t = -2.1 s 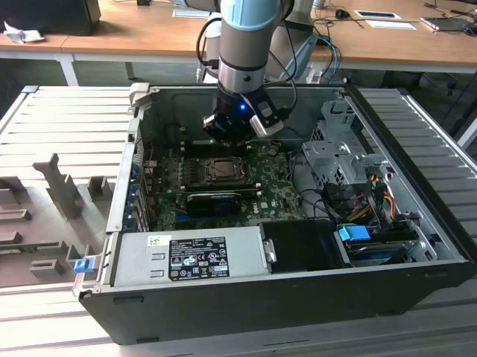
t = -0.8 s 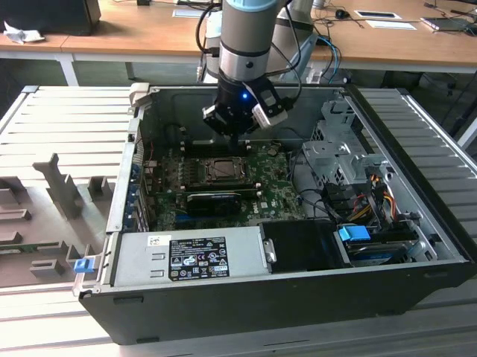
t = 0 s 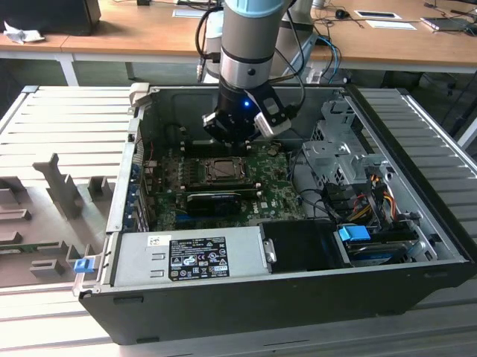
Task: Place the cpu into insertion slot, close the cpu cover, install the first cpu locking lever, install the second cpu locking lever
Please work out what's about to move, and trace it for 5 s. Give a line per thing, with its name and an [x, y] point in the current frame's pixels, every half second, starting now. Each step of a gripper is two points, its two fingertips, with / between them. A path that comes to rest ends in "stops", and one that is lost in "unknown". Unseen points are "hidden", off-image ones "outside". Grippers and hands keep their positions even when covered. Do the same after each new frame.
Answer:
gripper: [237, 160]/[237, 160] [237, 168]/[237, 168] [238, 174]/[238, 174] [238, 177]/[237, 177] [228, 179]/[227, 180] [220, 183]/[219, 183] [216, 187]/[215, 187] [214, 189]/[214, 189] [212, 189]/[212, 189] stops

